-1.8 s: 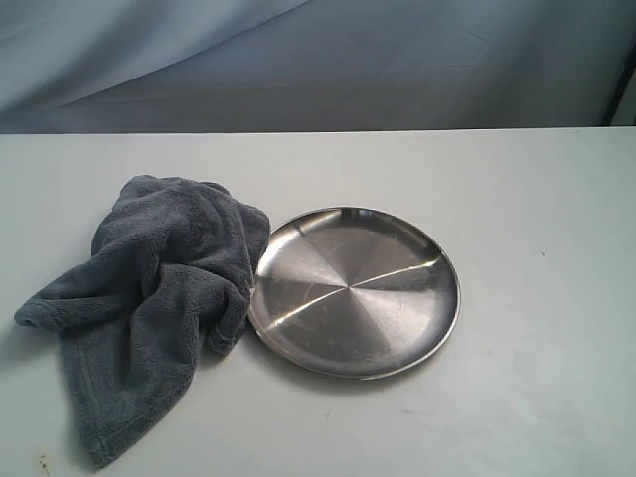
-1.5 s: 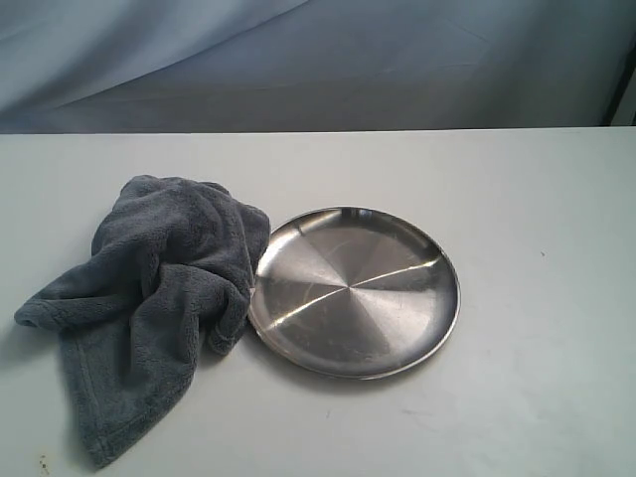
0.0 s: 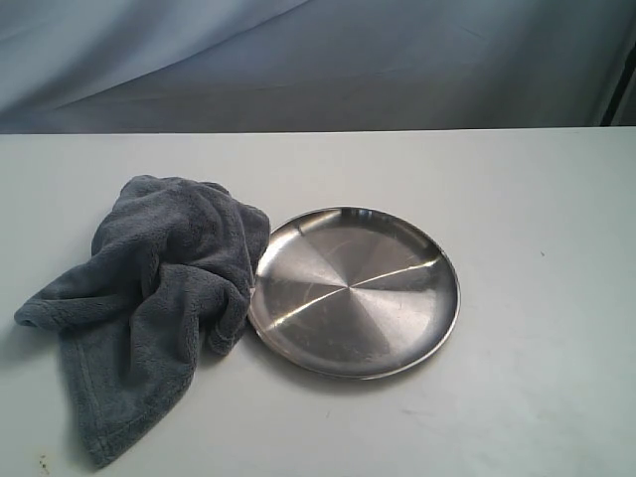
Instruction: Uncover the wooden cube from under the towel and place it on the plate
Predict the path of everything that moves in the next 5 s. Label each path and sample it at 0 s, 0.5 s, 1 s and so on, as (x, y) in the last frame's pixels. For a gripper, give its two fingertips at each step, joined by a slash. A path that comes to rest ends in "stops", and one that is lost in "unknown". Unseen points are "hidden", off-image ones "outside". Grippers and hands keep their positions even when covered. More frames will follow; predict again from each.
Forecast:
robot's left gripper: outside outside outside (76, 301)/(76, 301) (239, 291)/(239, 292) (241, 180)/(241, 180) (95, 132)/(96, 132) (19, 181)/(19, 181) (8, 350)/(9, 350) (136, 363)/(137, 363) (207, 312)/(208, 312)

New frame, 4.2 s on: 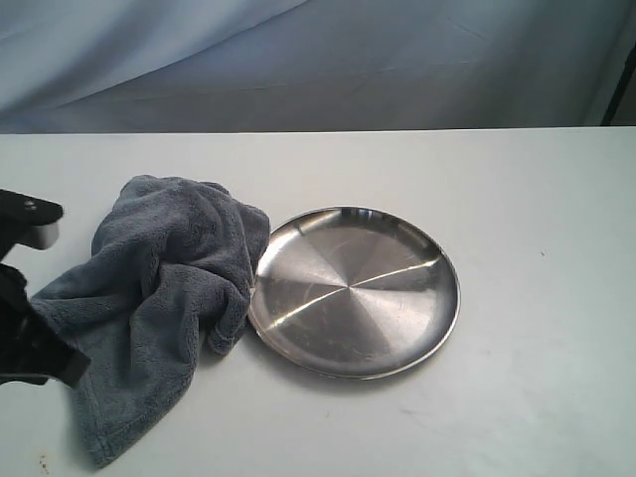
grey towel: (151, 298) (151, 298) (151, 298) (151, 298) (151, 298) (155, 293) (152, 272) (126, 235) (109, 224) (120, 247) (123, 254)
robot's left gripper: (39, 374)/(39, 374) (191, 327)/(191, 328) (206, 308)/(207, 308) (212, 289)/(259, 325) (234, 320)/(238, 323) (231, 275)/(235, 277) (198, 178)/(202, 181) (108, 113)/(113, 117) outside outside/(4, 170) outside/(56, 235)

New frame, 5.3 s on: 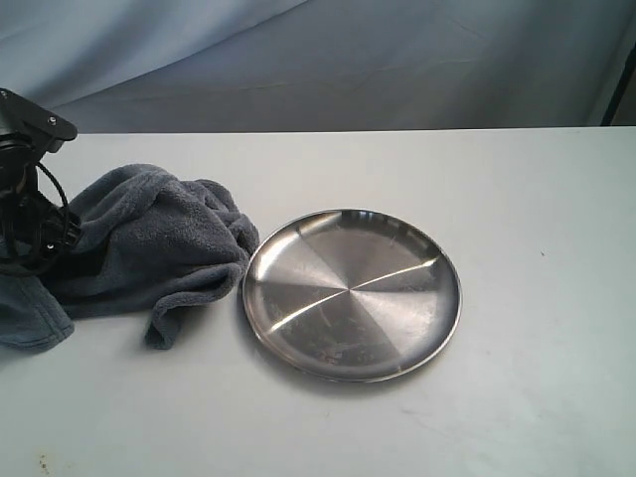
grey towel: (123, 254) (123, 254) (123, 254) (123, 254) (123, 254) (123, 255) (122, 256) (122, 261) (114, 263) (108, 256) (94, 244)
wooden cube: hidden hidden hidden hidden hidden hidden hidden hidden (176, 252) (173, 253) (154, 254)
robot's left gripper: outside/(50, 246) outside/(80, 211) (154, 212)/(231, 260) (190, 276)/(253, 327) (203, 276)/(250, 317) (220, 296)/(222, 298) (221, 248)/(224, 250) (200, 168)/(203, 170) (77, 160)/(81, 161) (68, 156)/(71, 156) (50, 108)/(54, 109)

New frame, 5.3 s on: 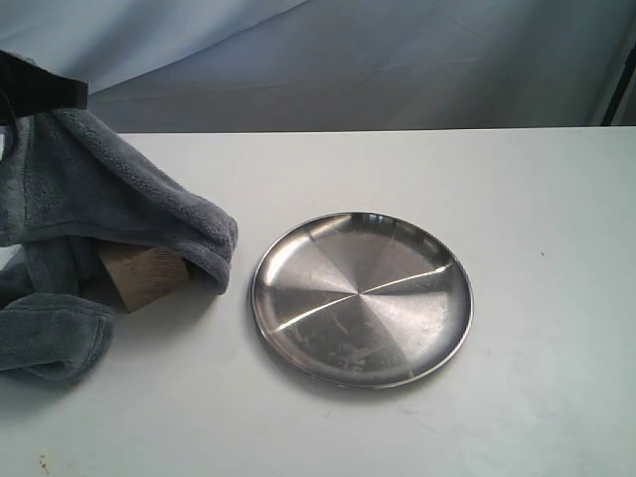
grey towel: (81, 236) (75, 207) (82, 263) (82, 264) (82, 265) (82, 265) (82, 265) (82, 265) (82, 265) (79, 263) (78, 254)
robot's left gripper: (30, 97)/(34, 97) outside (25, 165)/(47, 162) outside/(28, 128) (19, 136)/(77, 173) (83, 199)/(142, 247) (112, 235)/(171, 267) (131, 250)/(165, 267) (145, 254)/(148, 255) (144, 227)/(147, 228) (177, 179)/(180, 180)

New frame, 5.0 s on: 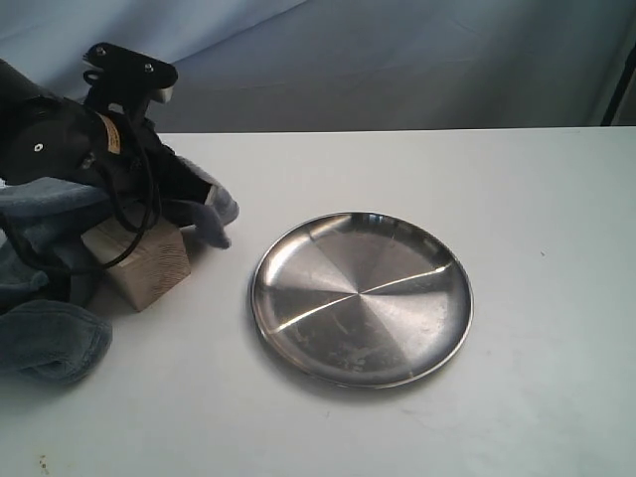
grey towel: (78, 254) (74, 239) (59, 247) (46, 266) stops
wooden cube: (137, 255) (137, 255) (137, 255) (137, 255) (137, 255) (137, 255) (143, 251) (148, 246) stops
robot's left gripper: (177, 179)/(180, 180) (148, 134)/(151, 135) outside outside outside (28, 188)/(97, 236) (85, 206)/(148, 248) (105, 196)/(171, 230) (116, 215)/(178, 248) (125, 236)/(185, 266) (130, 237)/(185, 263)

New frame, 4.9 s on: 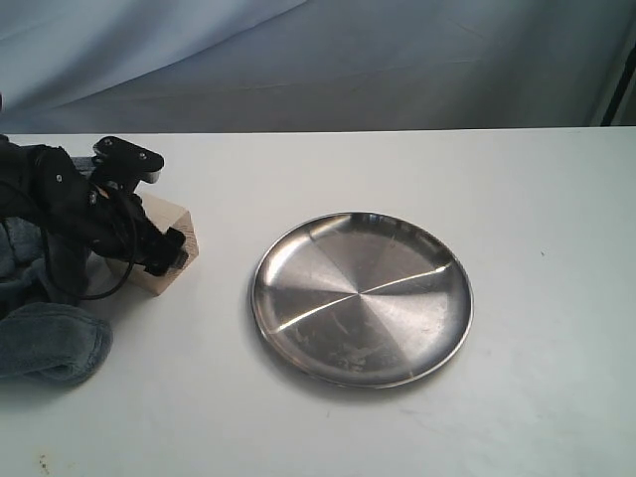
wooden cube: (148, 243) (168, 226) (258, 189) (354, 201) (369, 245) (368, 266) stops
robot's left gripper: (130, 237)/(185, 264) (126, 213)/(184, 235) (250, 196)/(304, 238) (349, 180)/(408, 225) (355, 234)/(406, 277) (353, 257)/(401, 301) (353, 257)/(402, 301) (355, 236)/(412, 284) (360, 187)/(422, 236) (363, 190)/(389, 209) (240, 214)/(242, 215)

